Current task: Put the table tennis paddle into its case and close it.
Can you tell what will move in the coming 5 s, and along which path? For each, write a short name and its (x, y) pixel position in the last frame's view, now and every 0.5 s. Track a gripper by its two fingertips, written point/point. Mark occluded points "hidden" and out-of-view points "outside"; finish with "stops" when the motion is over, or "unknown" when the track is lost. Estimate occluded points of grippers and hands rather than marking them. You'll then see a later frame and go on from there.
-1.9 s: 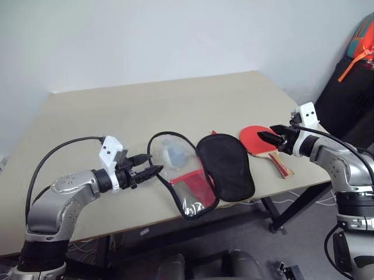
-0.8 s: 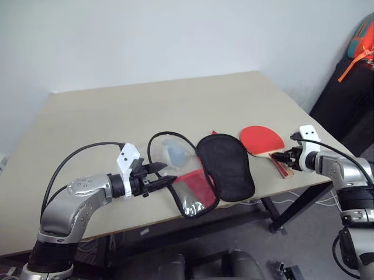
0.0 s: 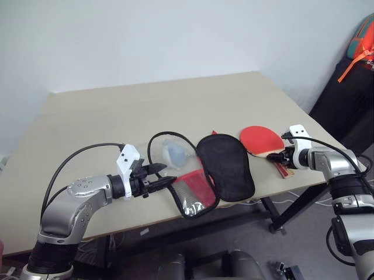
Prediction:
red table tennis paddle: (265, 147) (265, 147) (263, 146) (266, 129) (241, 138) (234, 150) (226, 156) (225, 158) stops
red and black paddle case: (202, 173) (202, 173) (201, 173) (200, 173) (200, 173) (202, 172) (203, 171) (203, 171) (203, 171) (203, 171) (212, 168)
left gripper: (167, 166)/(176, 178) (167, 164)/(176, 176) (166, 161)/(176, 173) (167, 157)/(177, 168) (169, 149)/(179, 161) (174, 148)/(183, 159) (175, 146)/(185, 157) (176, 145)/(185, 156) (165, 145)/(174, 155) (146, 145)/(155, 155) (169, 153)/(178, 162)
right gripper: (266, 157)/(277, 154) (267, 161)/(278, 158) (267, 160)/(274, 158) (269, 144)/(275, 142) (244, 152)/(250, 149) (235, 164)/(241, 161) (227, 170)/(233, 168) (227, 174)/(233, 171) (229, 163)/(242, 160) (235, 142)/(254, 143) (255, 124)/(273, 130)

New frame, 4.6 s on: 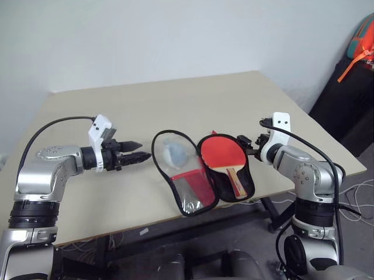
red table tennis paddle: (226, 160) (226, 160) (226, 160) (226, 160) (226, 160) (226, 160) (227, 161) (227, 162) (227, 162) (225, 166) (222, 177)
red and black paddle case: (203, 171) (214, 167) (225, 163) (226, 166) (227, 166) (227, 166) (228, 166) (228, 167) (228, 167) (227, 172) (224, 184)
left gripper: (143, 145)/(151, 155) (176, 155)/(184, 164) (208, 164)/(217, 174) (210, 163)/(219, 171) (197, 179)/(206, 184) (217, 181)/(220, 183) (221, 175)/(224, 177) (220, 176)/(223, 178) (220, 176)/(223, 179) (218, 183)/(221, 185) (213, 198)/(216, 200)
right gripper: (237, 138)/(257, 140) (259, 121)/(278, 127) (282, 104)/(299, 115) (243, 128)/(263, 131) (232, 134)/(251, 132) (236, 134)/(256, 133) (241, 135)/(261, 135) (241, 135)/(261, 135) (241, 135)/(261, 135) (240, 135)/(260, 135) (238, 136)/(258, 136)

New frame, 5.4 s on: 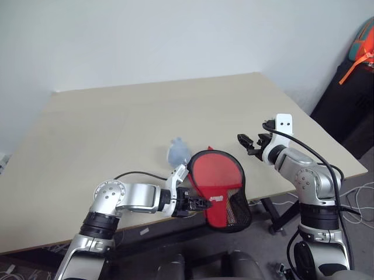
blue and white plush zipper charm: (179, 154) (178, 154) (177, 154) (177, 154) (176, 154) (182, 153) (183, 141) (197, 129) (206, 125) (221, 128) (231, 133)
left gripper: (209, 202)/(212, 205) (200, 197)/(203, 200) (188, 172)/(191, 175) (182, 151)/(186, 154) (184, 154)/(187, 157) (187, 155)/(189, 158) (188, 142)/(190, 145) (201, 133)/(203, 136) (208, 131)/(210, 134) (222, 135)/(224, 137) (232, 137)/(234, 140)
right gripper: (238, 135)/(258, 135) (229, 139)/(249, 136) (217, 148)/(234, 142) (209, 159)/(222, 150) (207, 162)/(219, 154) (208, 179)/(211, 169) (208, 184)/(208, 173) (208, 185)/(208, 174) stops

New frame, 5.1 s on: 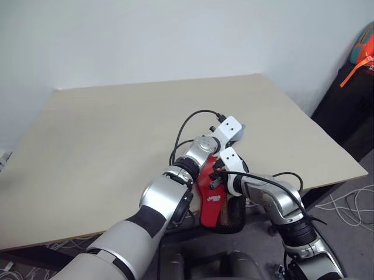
red and black paddle case: (221, 190) (221, 190) (222, 191) (223, 191) (223, 191) (224, 191) (224, 191) (224, 191) (224, 191) (224, 191) (228, 192)
blue and white plush zipper charm: (233, 134) (231, 136) (228, 142) (228, 146) (230, 150) (231, 153) (232, 154) (232, 156) (235, 156) (242, 149) (262, 157)
left gripper: (233, 138)/(236, 141) (229, 140)/(235, 146) (221, 136)/(232, 146) (222, 137)/(223, 155) (221, 153)/(224, 173) (220, 169)/(224, 192) (218, 162)/(227, 183) (218, 162)/(228, 183) (219, 162)/(230, 183) (221, 162)/(231, 183) (226, 163)/(236, 183)
right gripper: (210, 187)/(209, 175) (211, 187)/(208, 175) (214, 188)/(207, 174) (215, 180)/(209, 167) (219, 157)/(222, 147) (223, 134)/(234, 128) (224, 140)/(236, 135) (225, 150)/(238, 145) (230, 154)/(239, 149) (242, 154)/(242, 145) (261, 154)/(269, 149)

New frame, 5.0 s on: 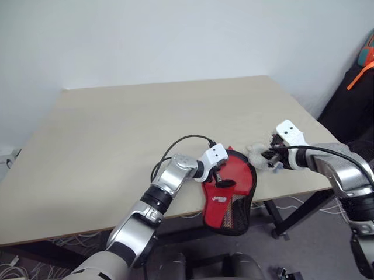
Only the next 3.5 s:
red table tennis paddle: (228, 183) (233, 184) (235, 184) (236, 185) (236, 185) (235, 185) (233, 184) (231, 183)
blue and white plush zipper charm: (262, 157) (274, 185) (275, 219) (282, 261) (271, 266) (261, 269) (254, 262) (252, 268)
left gripper: (226, 163)/(236, 183) (230, 163)/(240, 184) (231, 163)/(241, 184) (232, 163)/(243, 183) (231, 160)/(241, 180) (230, 159)/(239, 179) (227, 157)/(237, 177) (222, 154)/(232, 174)
right gripper: (261, 154)/(269, 149) (275, 185)/(281, 178) (276, 223)/(280, 213) (290, 270)/(288, 258) (282, 277)/(278, 266) (269, 272)/(268, 265) (254, 245)/(258, 229) (249, 211)/(249, 189)

